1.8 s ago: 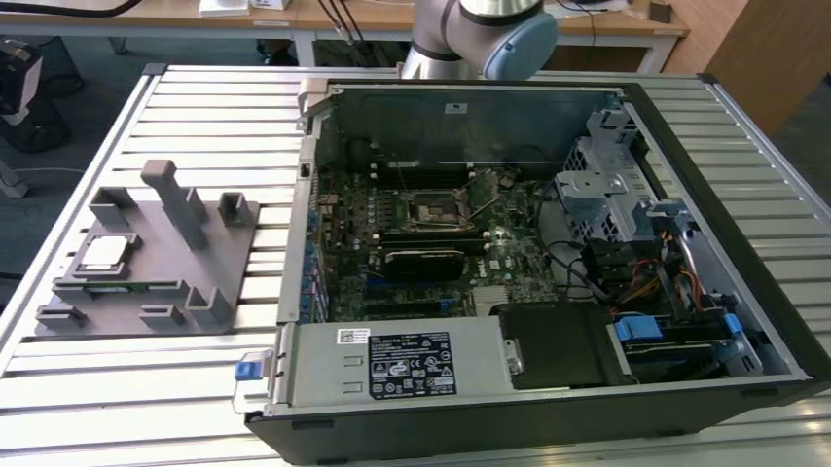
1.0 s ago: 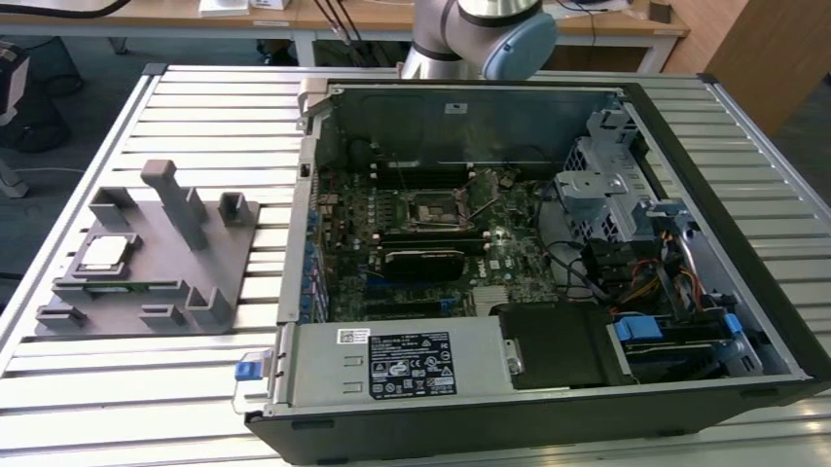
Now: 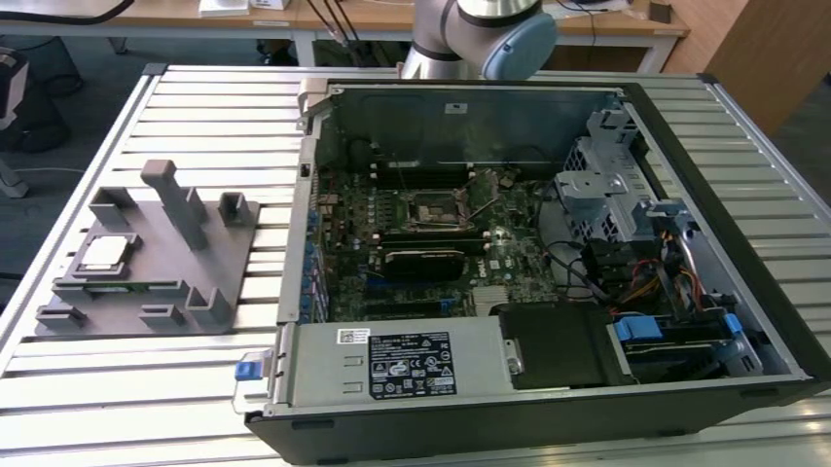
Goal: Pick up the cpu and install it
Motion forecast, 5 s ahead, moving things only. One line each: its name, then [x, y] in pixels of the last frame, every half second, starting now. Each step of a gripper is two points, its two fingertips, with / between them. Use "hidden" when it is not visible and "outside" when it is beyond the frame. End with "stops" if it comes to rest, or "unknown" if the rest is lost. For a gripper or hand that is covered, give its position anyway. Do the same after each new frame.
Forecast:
gripper: [32, 160]/[31, 160] [33, 163]/[33, 163] [37, 169]/[37, 169] [40, 172]/[40, 172] [43, 179]/[41, 179] [55, 187]/[29, 186] [67, 192]/[23, 191] [76, 195]/[21, 195] [80, 200]/[27, 200] [84, 204]/[31, 204] [86, 208]/[34, 207]

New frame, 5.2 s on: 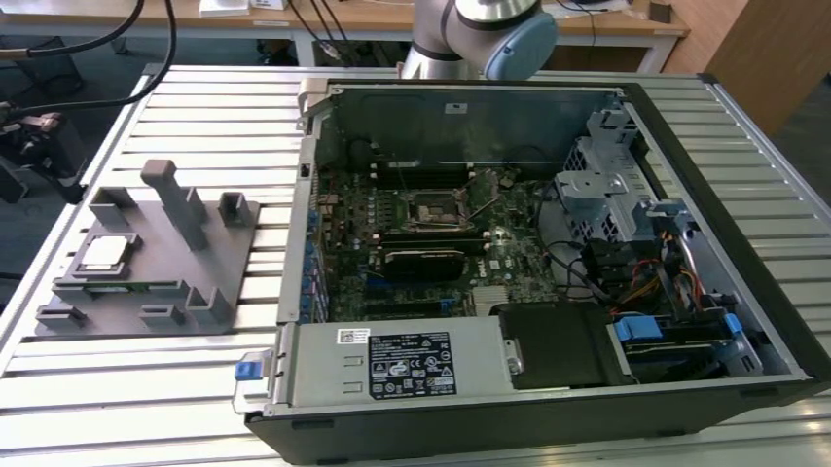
gripper: [87, 209]/[35, 209] [90, 212]/[38, 212] [92, 215]/[41, 215] [94, 217]/[42, 217] [95, 220]/[44, 220] [96, 222]/[45, 222] [97, 223]/[47, 223] [99, 227]/[49, 227] [102, 230]/[53, 230] [105, 234]/[57, 233] [108, 238]/[60, 238]

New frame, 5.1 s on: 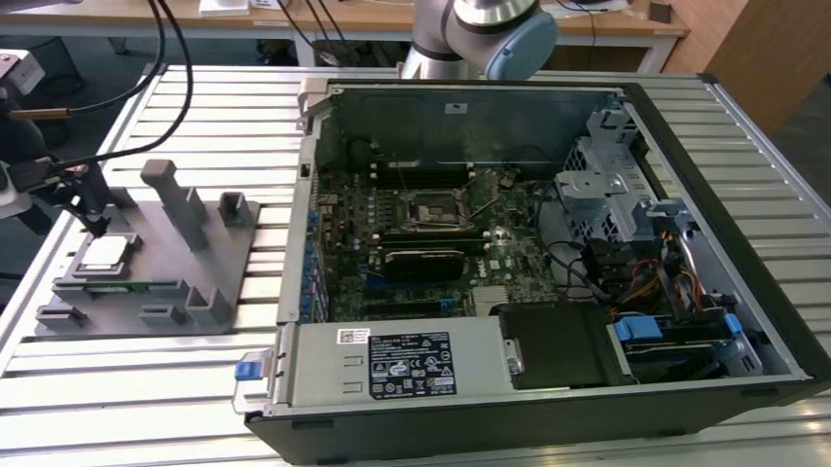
gripper: [109, 239]/[61, 239] [112, 243]/[64, 243] [113, 246]/[66, 246] [116, 249]/[69, 248] [121, 252]/[75, 252] [124, 253]/[78, 253] [124, 254]/[79, 254] [125, 254]/[79, 254] [126, 255]/[81, 255] [129, 256]/[84, 256] [132, 257]/[87, 257]

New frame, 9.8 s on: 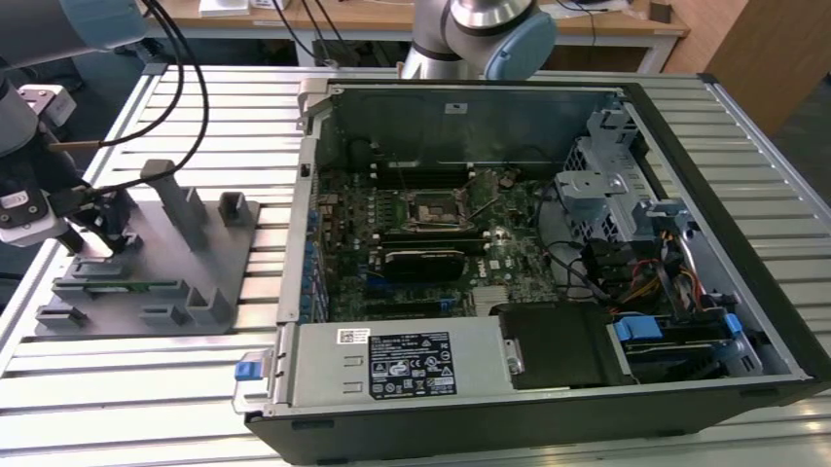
silver square CPU: [99, 244] [98, 243] [96, 241] [93, 239] [92, 238] [91, 236] [89, 235] [88, 233] stops
gripper: [126, 255]/[90, 255] [125, 255]/[90, 254] [123, 252]/[88, 252] [122, 250]/[86, 250] [121, 249]/[85, 249] [120, 248]/[84, 248] [119, 247]/[83, 247] stops

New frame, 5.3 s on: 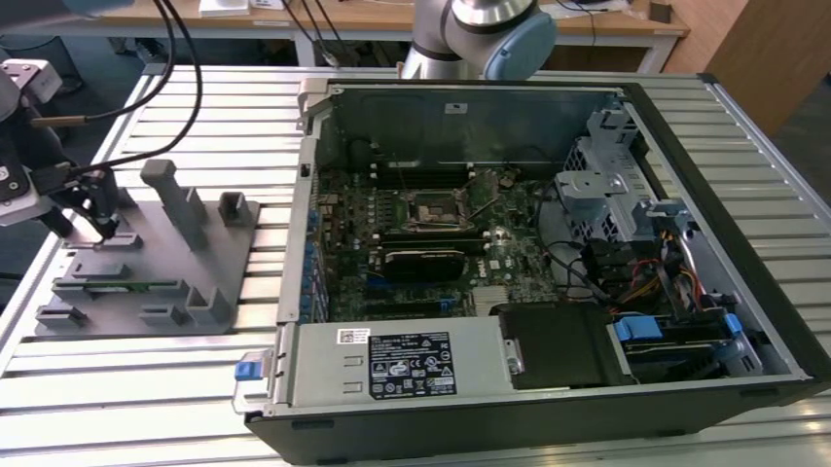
silver square CPU: [84, 228] [84, 227] [83, 226] [81, 225] [80, 224] [79, 222] [77, 219] [74, 217] [71, 216] [68, 213] [64, 209]
gripper: [116, 241]/[80, 240] [115, 239]/[78, 239] [115, 238]/[78, 238] [114, 237]/[77, 237] [113, 237]/[76, 236] [112, 236]/[75, 235] [110, 233]/[73, 233] [108, 230]/[70, 230] [105, 226]/[67, 226] [102, 223]/[63, 222] [99, 219]/[60, 218]

